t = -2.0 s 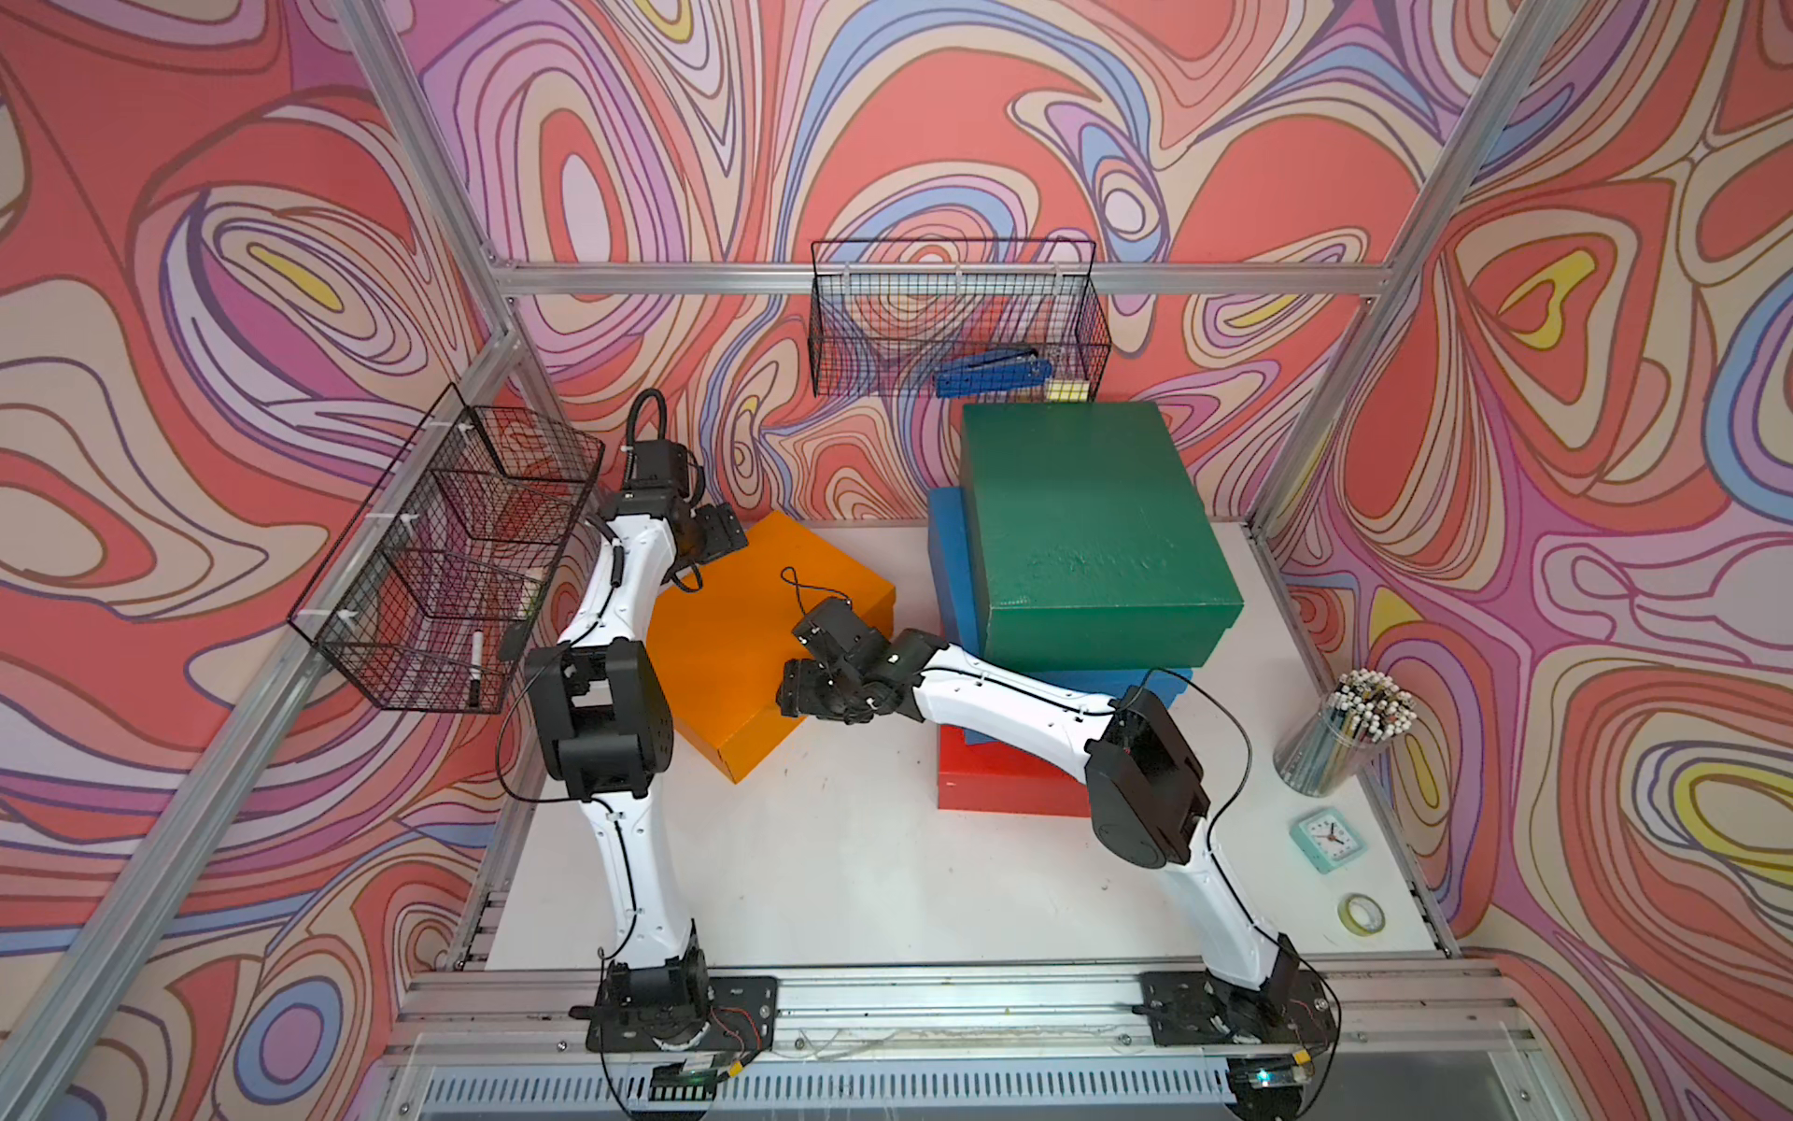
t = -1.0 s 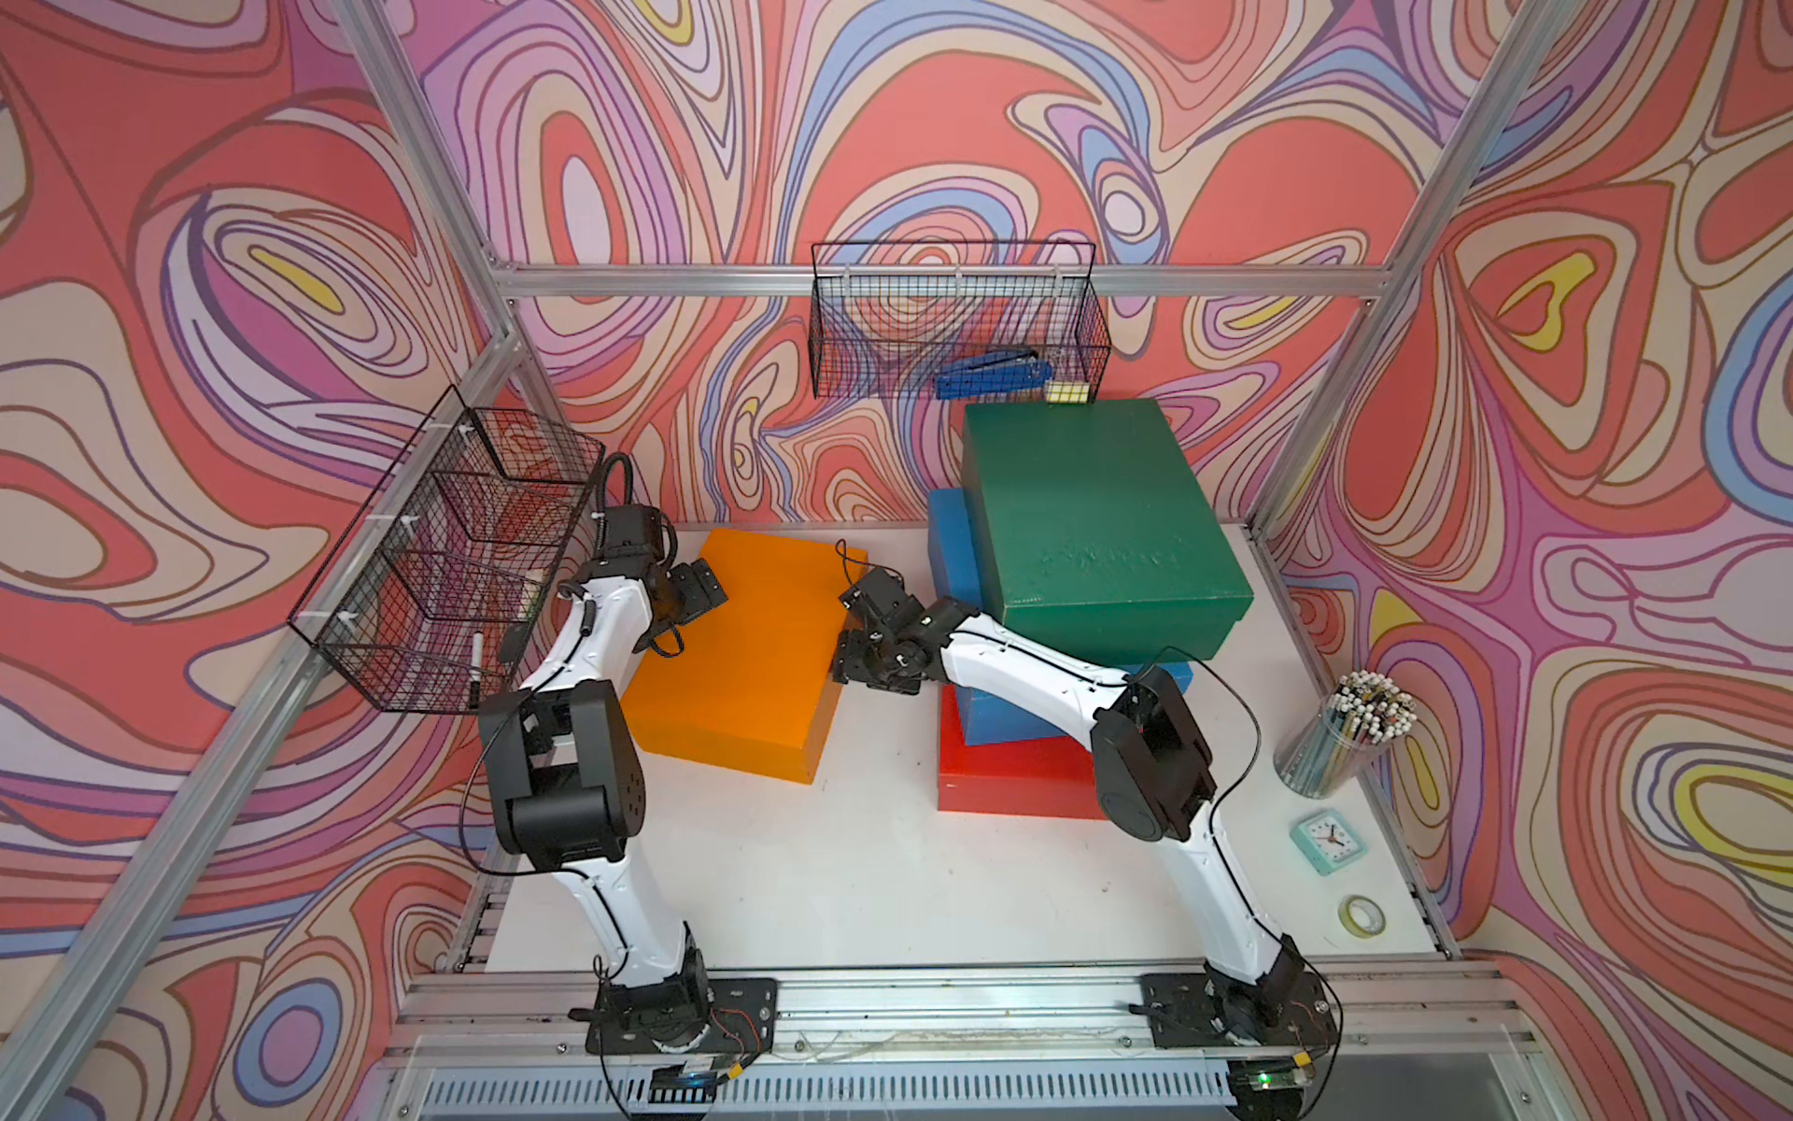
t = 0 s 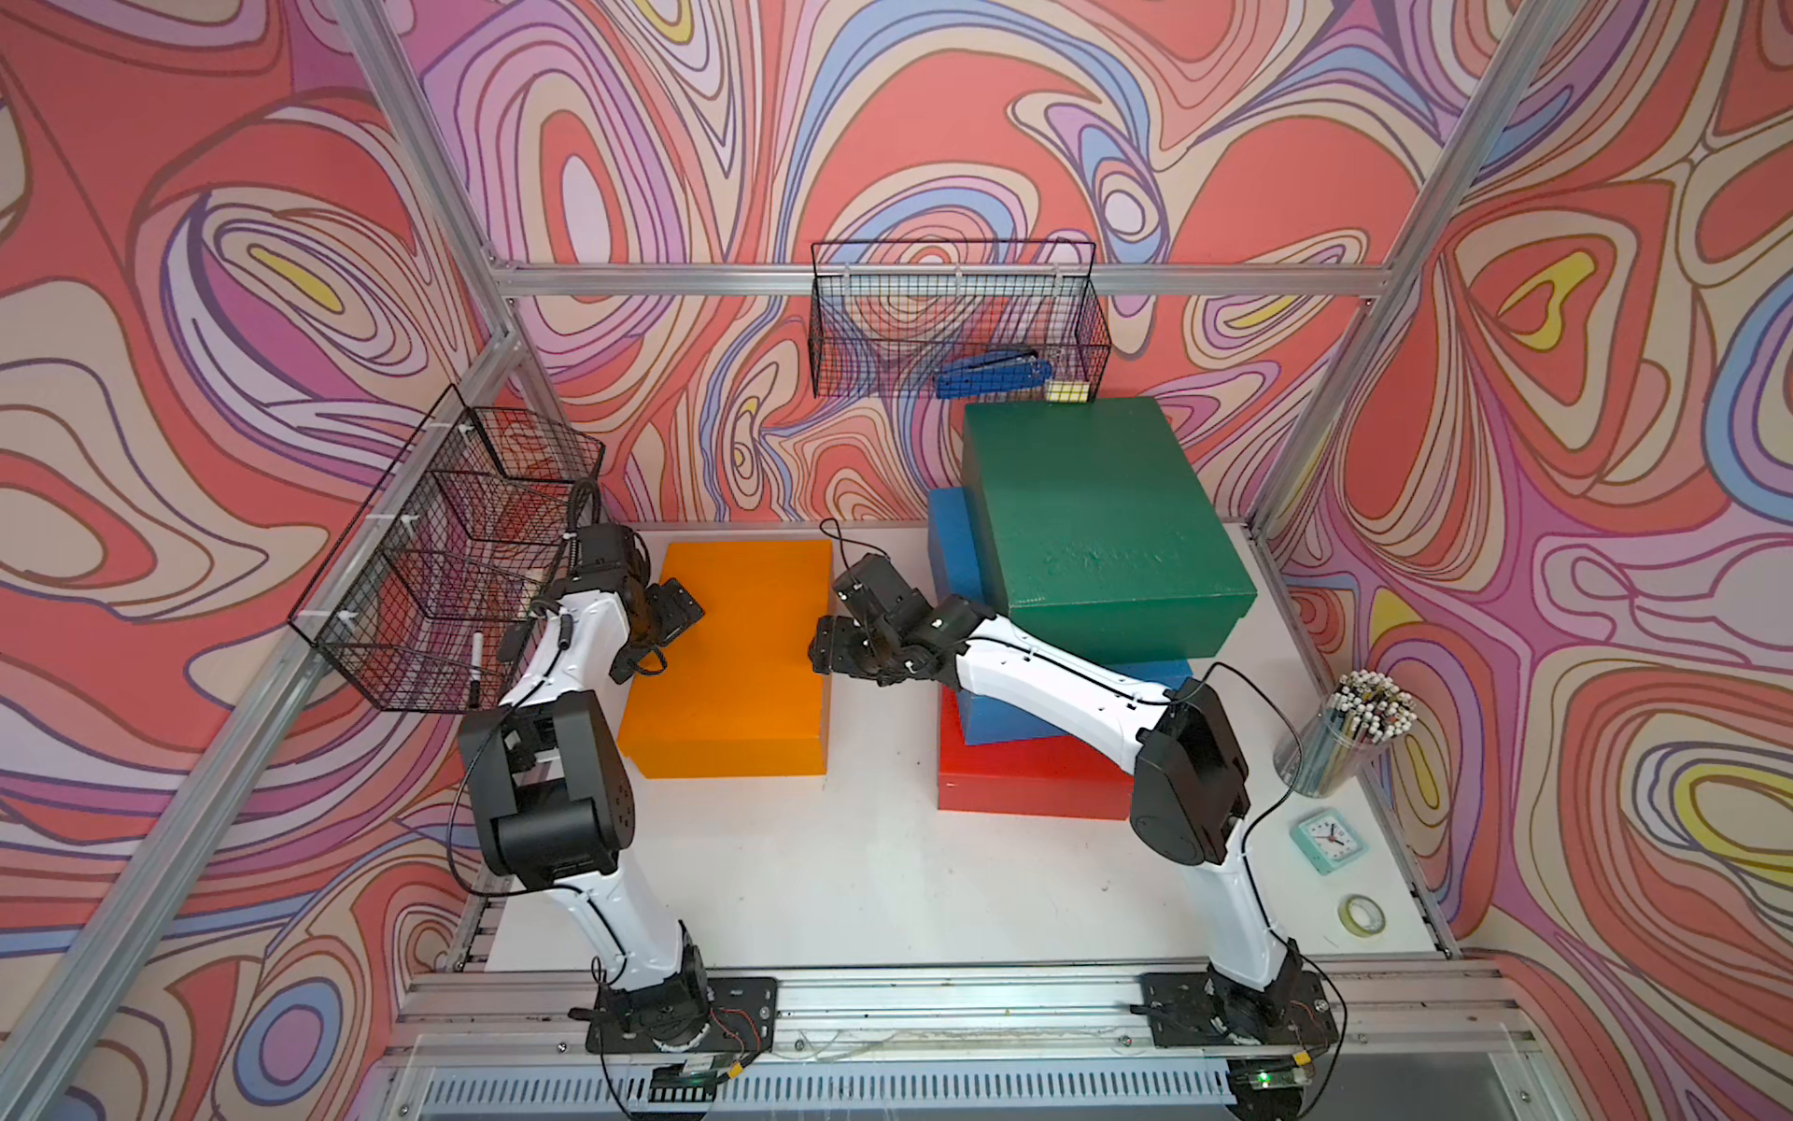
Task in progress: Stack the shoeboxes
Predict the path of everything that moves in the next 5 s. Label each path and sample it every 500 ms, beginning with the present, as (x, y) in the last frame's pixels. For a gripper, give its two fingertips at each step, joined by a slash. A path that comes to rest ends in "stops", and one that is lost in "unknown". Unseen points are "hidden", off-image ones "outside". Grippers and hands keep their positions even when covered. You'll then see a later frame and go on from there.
orange shoebox: (731, 656) (737, 650) (736, 658) (735, 665) (734, 673) (743, 654) (759, 607) (810, 532) (896, 434) (884, 555) (754, 631)
green shoebox: (1101, 530) (1101, 530) (1101, 530) (1101, 530) (1101, 530) (1101, 530) (1101, 530) (1101, 530) (1101, 530) (1123, 526) (1146, 524)
robot's left gripper: (635, 661)/(688, 616) (649, 659)/(696, 613) (647, 666)/(693, 621) (649, 683)/(697, 637) (633, 685)/(684, 634) (639, 677)/(690, 624) (635, 632)/(693, 579) (661, 546)/(731, 498) (744, 426)/(822, 380) (963, 435)/(1039, 403) (781, 500)/(861, 464)
robot's right gripper: (812, 650)/(859, 657) (789, 663)/(833, 673) (780, 662)/(827, 676) (785, 668)/(824, 676) (785, 674)/(824, 679) (797, 661)/(838, 662) (808, 629)/(855, 628) (852, 567)/(903, 568) (947, 510)/(1003, 515) (945, 527)/(1001, 522) (970, 544)/(1021, 544)

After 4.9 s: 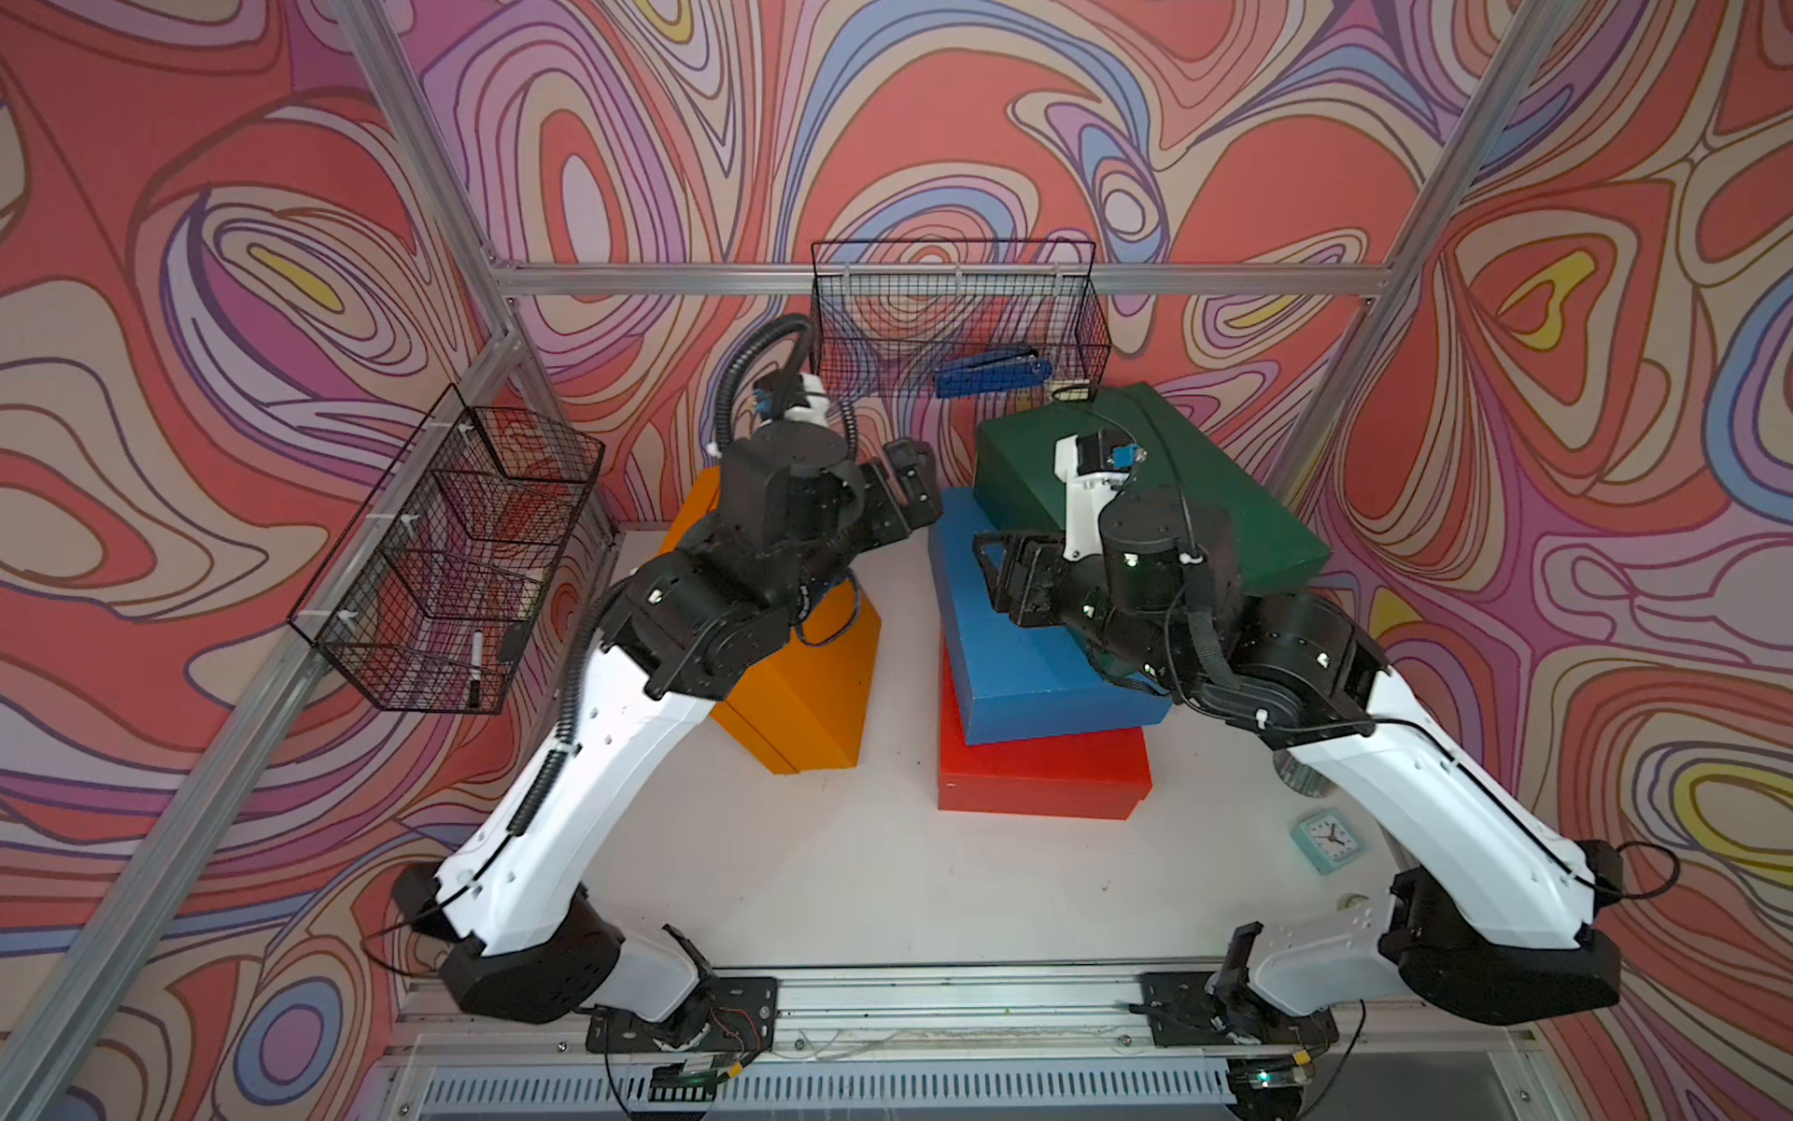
orange shoebox: (776, 622) (667, 667) (636, 664) (632, 662) (632, 661) (636, 661) (658, 664) (705, 669) (718, 675) stops
robot's left gripper: (847, 482)/(929, 451) (651, 566)/(742, 523) (642, 635)/(735, 599) (634, 688)/(639, 685) (621, 707)/(631, 701) (641, 692)/(693, 669) (698, 629)/(700, 628) (776, 637)/(778, 636) (746, 632)/(763, 624) (664, 808)/(730, 751) (680, 797)/(731, 734)
robot's right gripper: (977, 541)/(1028, 541) (867, 571)/(914, 567) (762, 615)/(800, 609) (716, 692)/(717, 691) (735, 692)/(736, 692) (818, 695)/(820, 694) (828, 683)/(830, 683) (837, 666)/(838, 666) (820, 617)/(834, 615) (797, 608)/(835, 595) (803, 621)/(833, 613)

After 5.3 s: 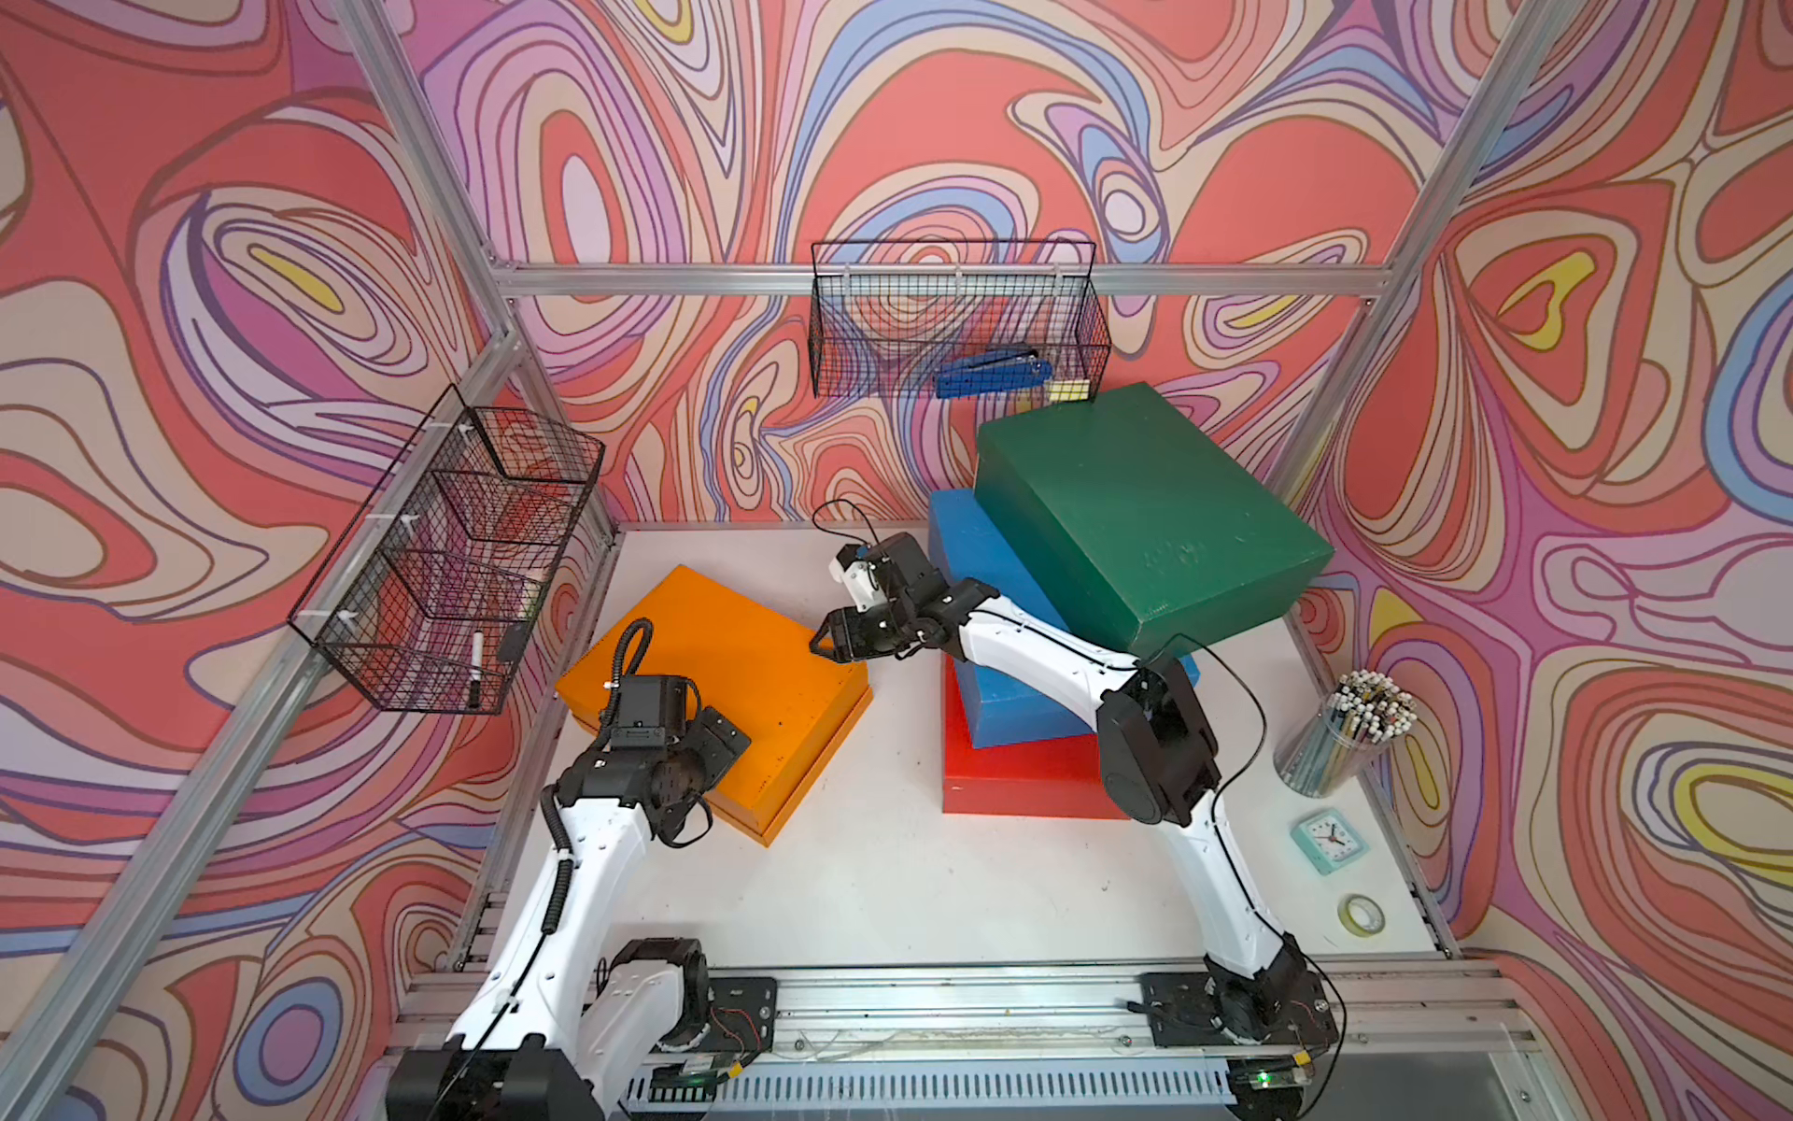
orange shoebox: (714, 701) (715, 698) (717, 696) (713, 701) (714, 707) (726, 703) (726, 703) (727, 702) (729, 690) (733, 652) (774, 647)
robot's left gripper: (683, 801)/(732, 739) (685, 785)/(725, 733) (689, 770)/(700, 754) (689, 757)/(690, 755) (737, 743)/(738, 742) (667, 738)/(699, 713) (640, 806)/(696, 743) (669, 786)/(708, 722) (663, 787)/(699, 725) (664, 755)/(688, 698) (721, 802)/(747, 747)
robot's right gripper: (811, 647)/(837, 644) (772, 648)/(801, 643) (847, 623)/(848, 623) (853, 681)/(854, 680) (833, 693)/(834, 692) (815, 633)/(839, 629) (783, 658)/(838, 658) (785, 676)/(833, 680) (774, 679)/(822, 681) (733, 623)/(784, 625) (625, 739)/(675, 731)

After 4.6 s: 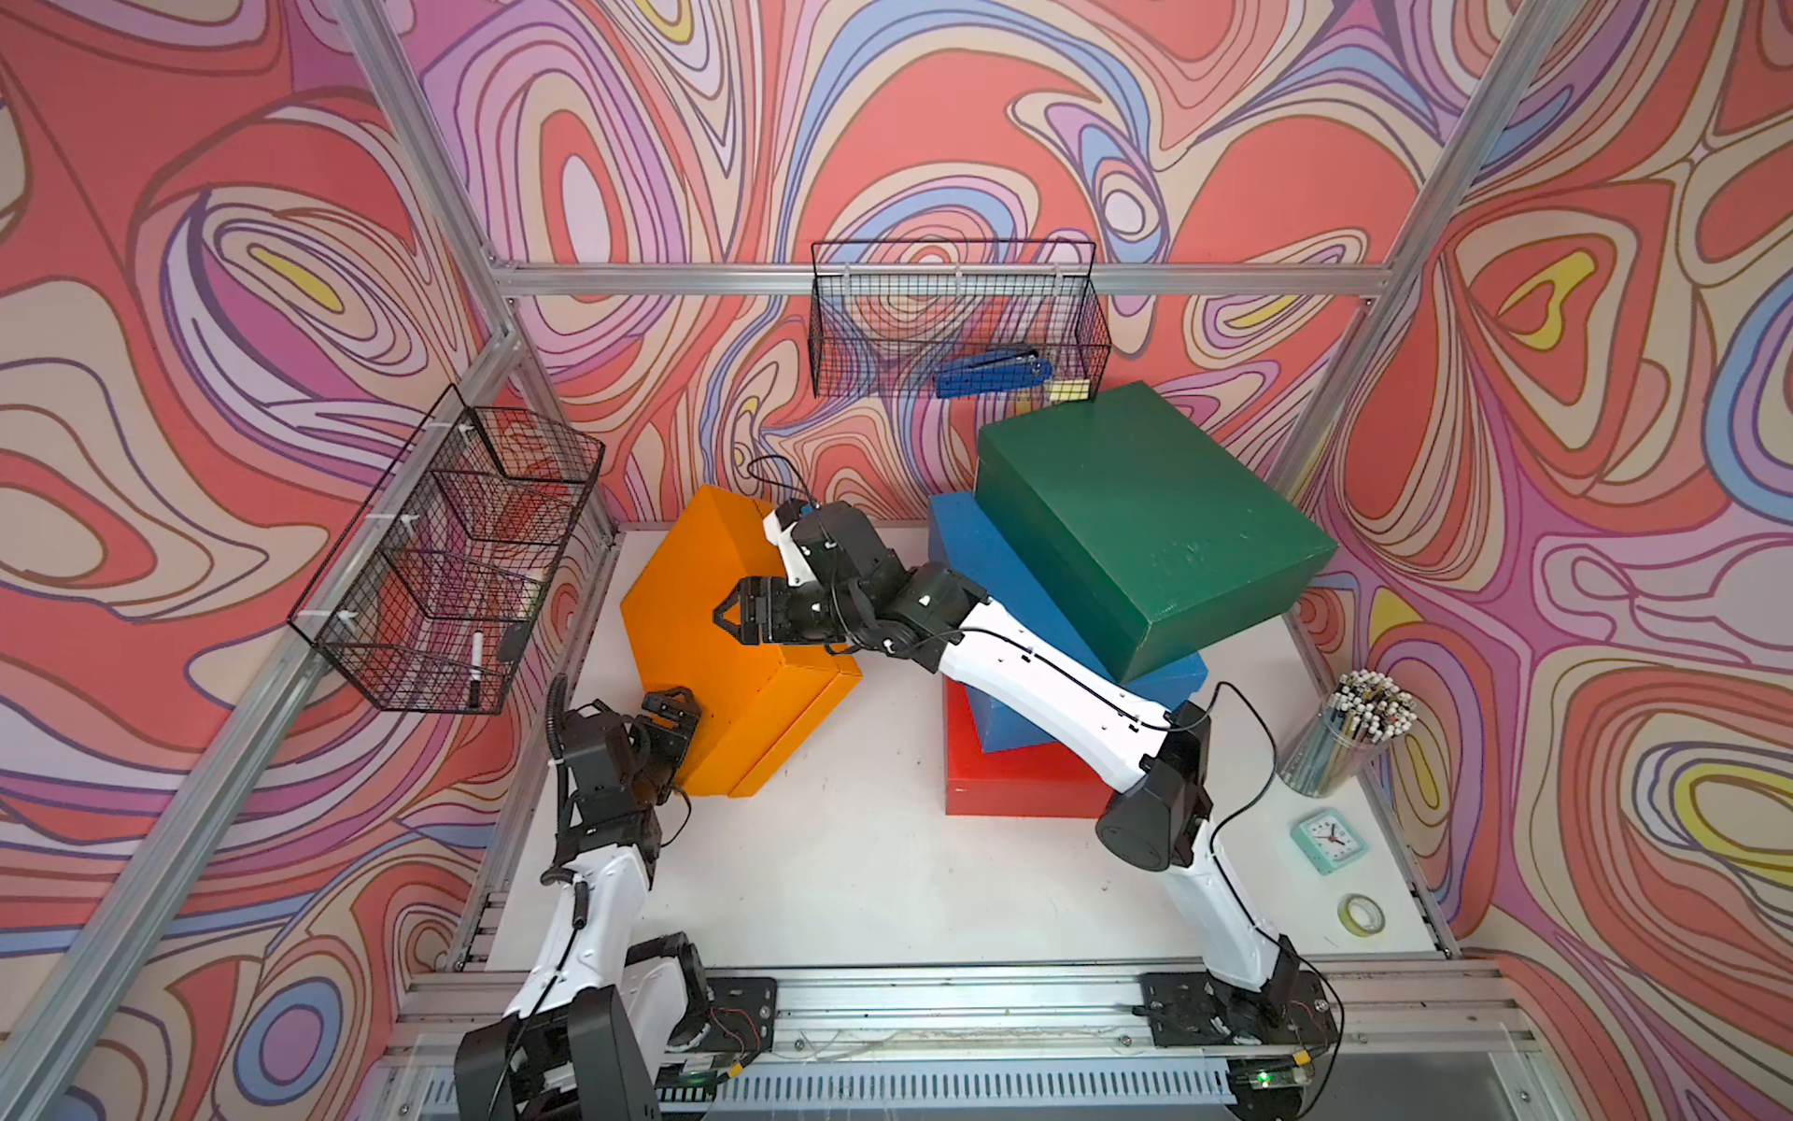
orange shoebox: (734, 645) (784, 647) (784, 647) (782, 651) (770, 657) (756, 662) (832, 673) (834, 675) (821, 673) (807, 674) (789, 679)
robot's left gripper: (670, 755)/(692, 698) (720, 809)/(747, 753) (679, 727)/(719, 665) (722, 692)/(768, 641) (692, 720)/(734, 675) (660, 740)/(706, 684) (675, 843)/(723, 780) (668, 785)/(719, 721) (709, 734)/(758, 680) (716, 722)/(763, 674) (697, 735)/(744, 689)
robot's right gripper: (713, 619)/(764, 620) (637, 730)/(686, 722) (811, 579)/(870, 570) (817, 610)/(861, 612) (763, 636)/(804, 635) (738, 650)/(776, 650) (713, 696)/(752, 696) (823, 619)/(885, 614) (859, 641)/(924, 636) (829, 659)/(887, 671) (829, 672)/(866, 680)

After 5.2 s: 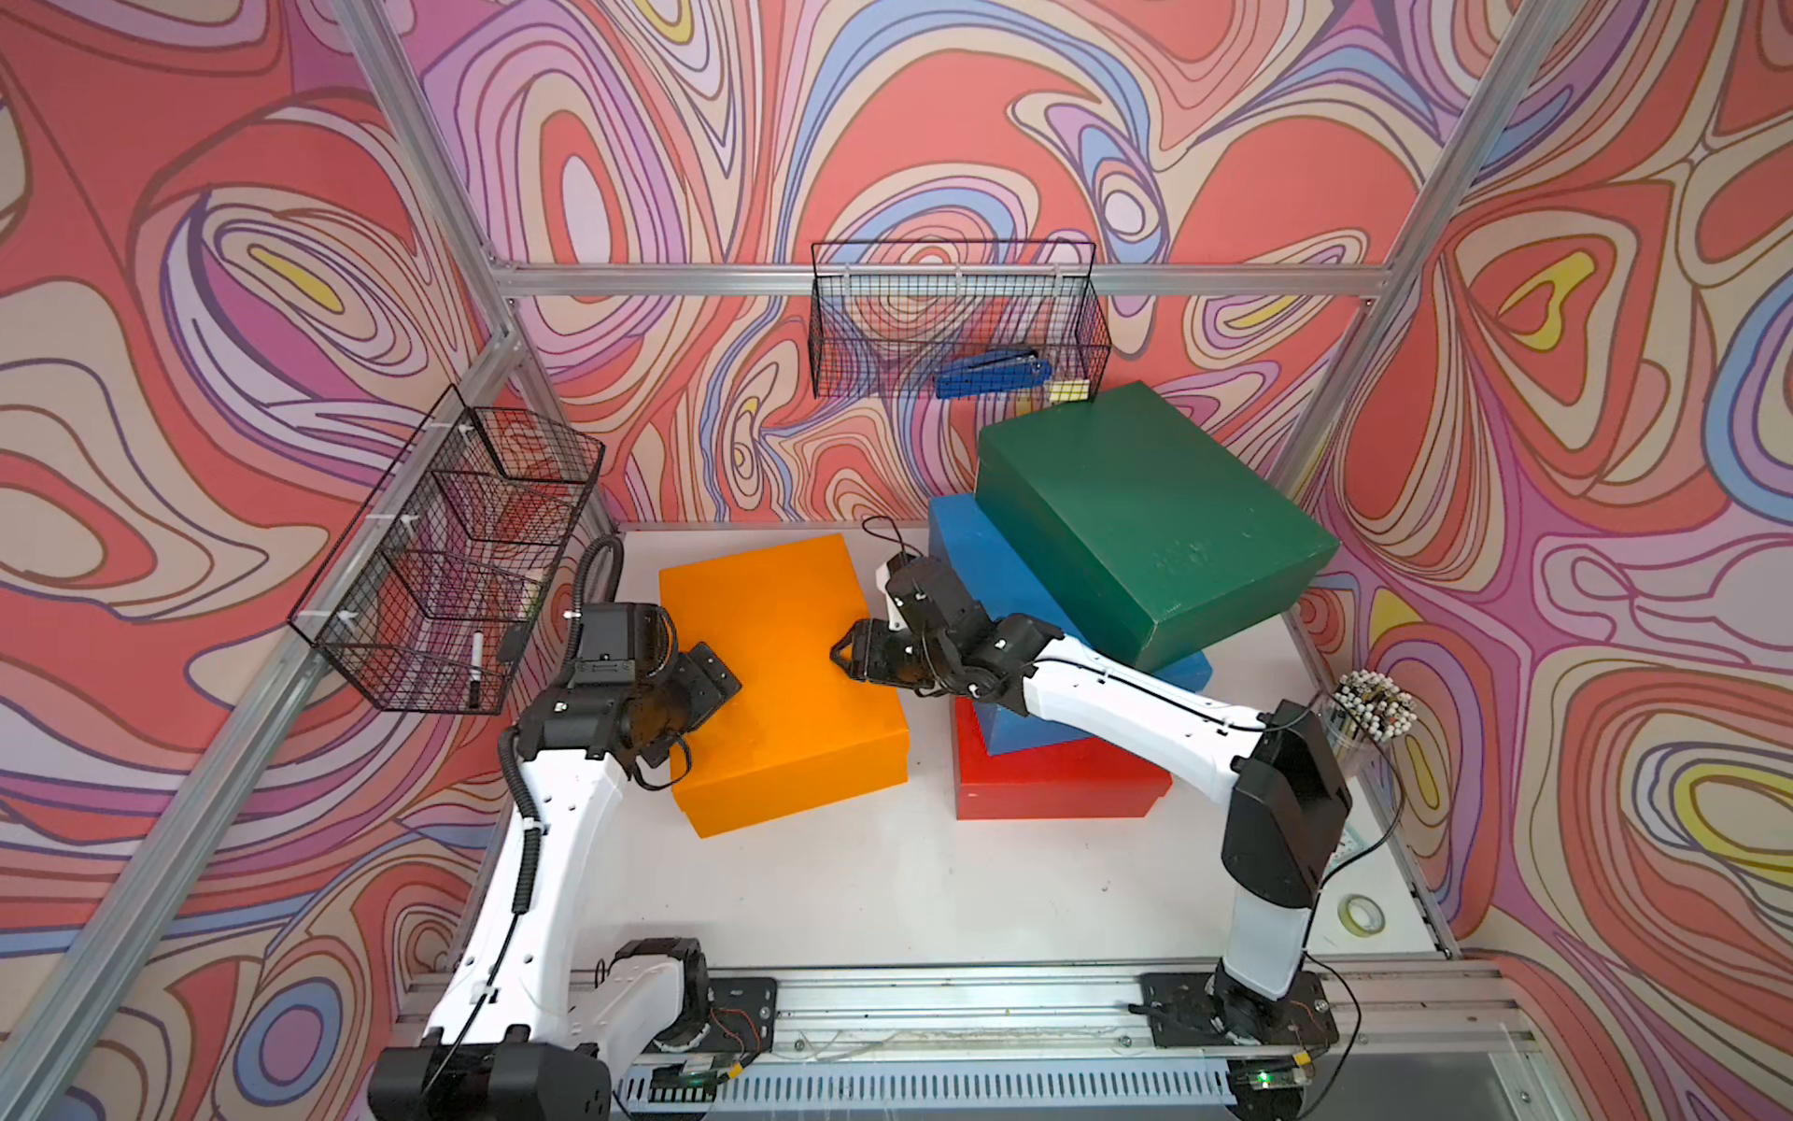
orange shoebox: (782, 681) (833, 570) (986, 454) (1121, 448) (1151, 409) (1131, 393) (1112, 392) (1081, 410) (1032, 440) (985, 483) (903, 569)
green shoebox: (1149, 524) (1149, 524) (1149, 524) (1149, 524) (1157, 518) (1165, 508) (1168, 504) stops
robot's left gripper: (682, 722)/(733, 674) (711, 612)/(780, 570) (848, 498)/(926, 466) (973, 468)/(1045, 440) (1010, 457)/(1079, 423) (1007, 456)/(1082, 417) (993, 450)/(1068, 409) (968, 478)/(1045, 439) (919, 474)/(996, 431) (906, 579)/(980, 545) (843, 617)/(918, 582)
robot's right gripper: (830, 655)/(860, 661) (892, 552)/(926, 556) (1049, 478)/(1090, 486) (1167, 461)/(1210, 473) (1213, 417)/(1249, 435) (1211, 388)/(1240, 411) (1198, 394)/(1224, 417) (1170, 402)/(1195, 424) (1110, 422)/(1135, 443) (1070, 446)/(1097, 463) (994, 505)/(1025, 517)

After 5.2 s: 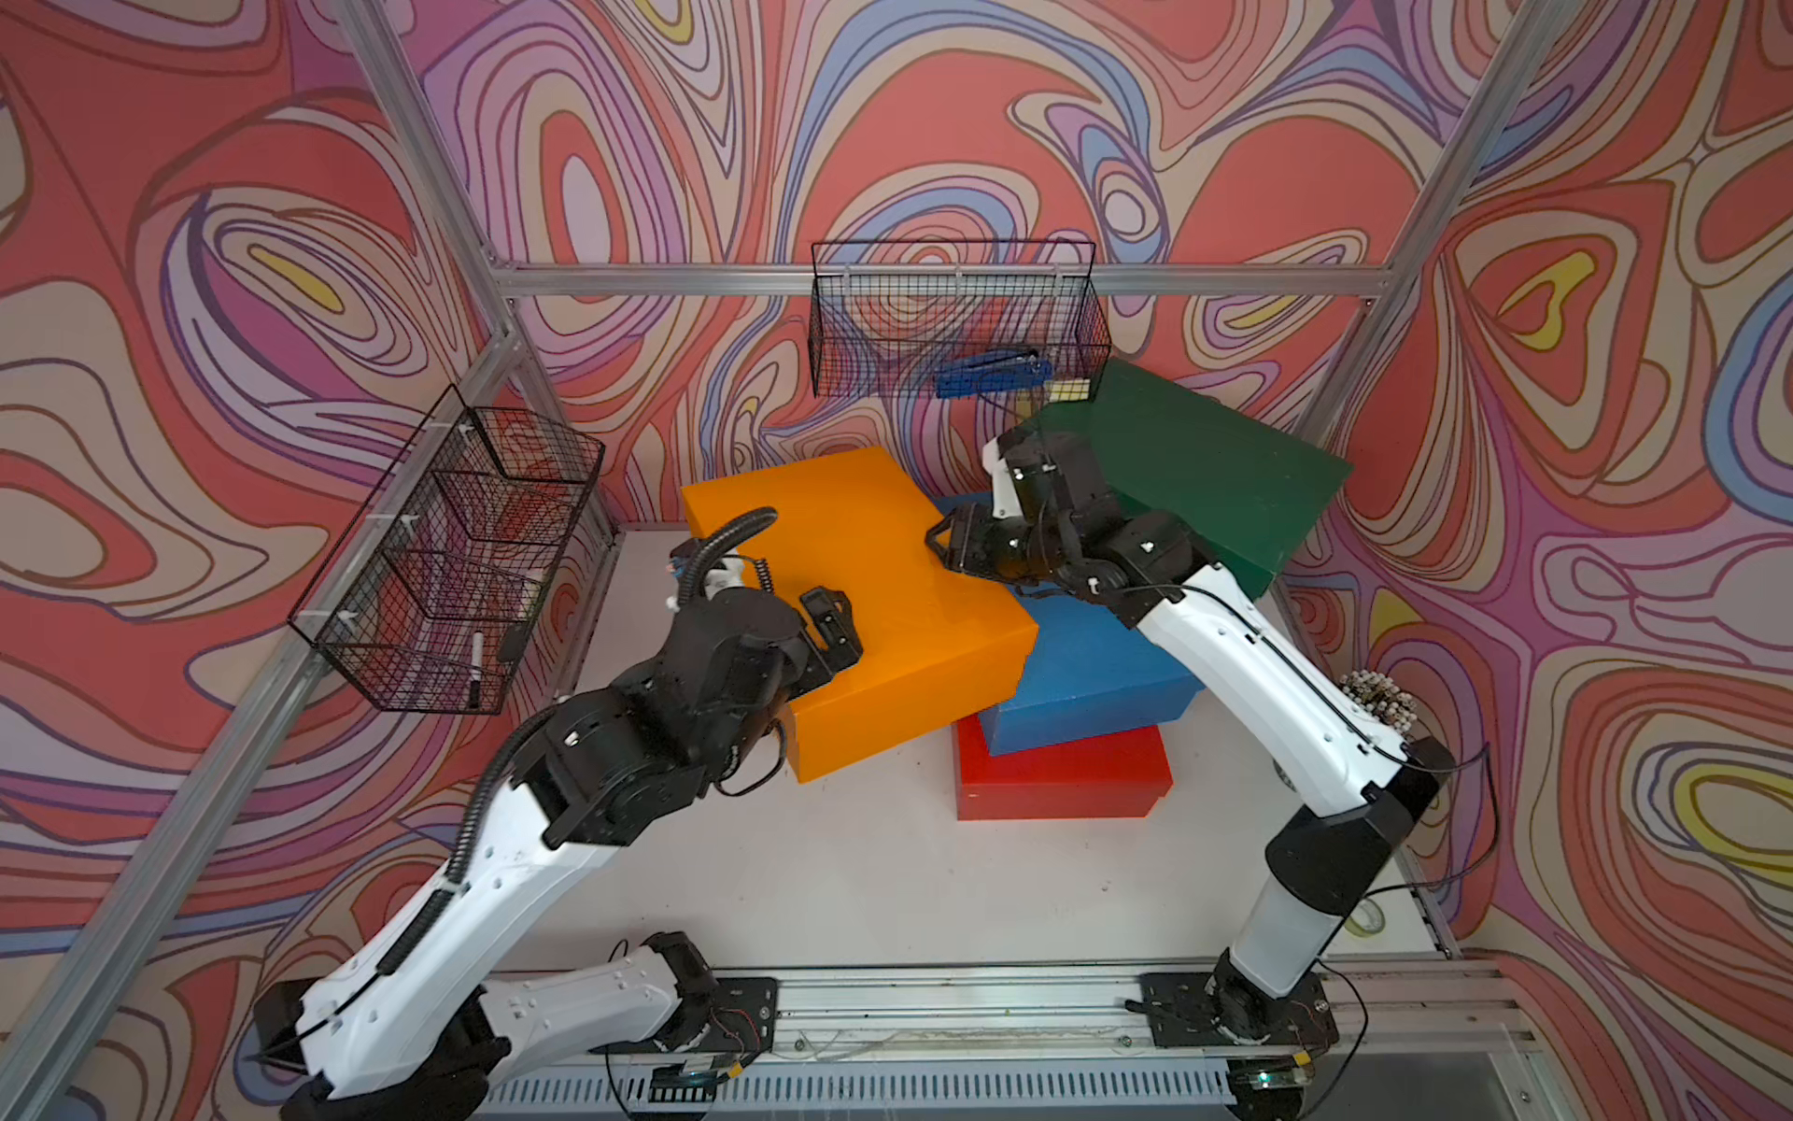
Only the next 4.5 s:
orange shoebox: (857, 608) (745, 723) stops
green shoebox: (1171, 493) (1171, 493) (1171, 493) (1171, 493) (1171, 493) (1171, 493) (1168, 493) (1103, 470) (1081, 470) (1070, 466)
robot's left gripper: (777, 638)/(852, 600) (717, 763)/(786, 726) (695, 788)/(763, 744) (824, 607)/(904, 580) (948, 523)/(1027, 508) (1022, 498)/(1096, 488) (1014, 507)/(1082, 492) (1005, 515)/(1071, 496) (893, 506)/(957, 476) (938, 474)/(994, 447)
robot's right gripper: (925, 541)/(957, 549) (794, 688)/(824, 690) (787, 647)/(820, 648) (1064, 446)/(1120, 461) (1251, 439)/(1309, 479) (1331, 468)/(1382, 527) (1297, 475)/(1337, 533) (1145, 481)/(1188, 532) (1153, 527)/(1218, 573) (1106, 484)/(1173, 517)

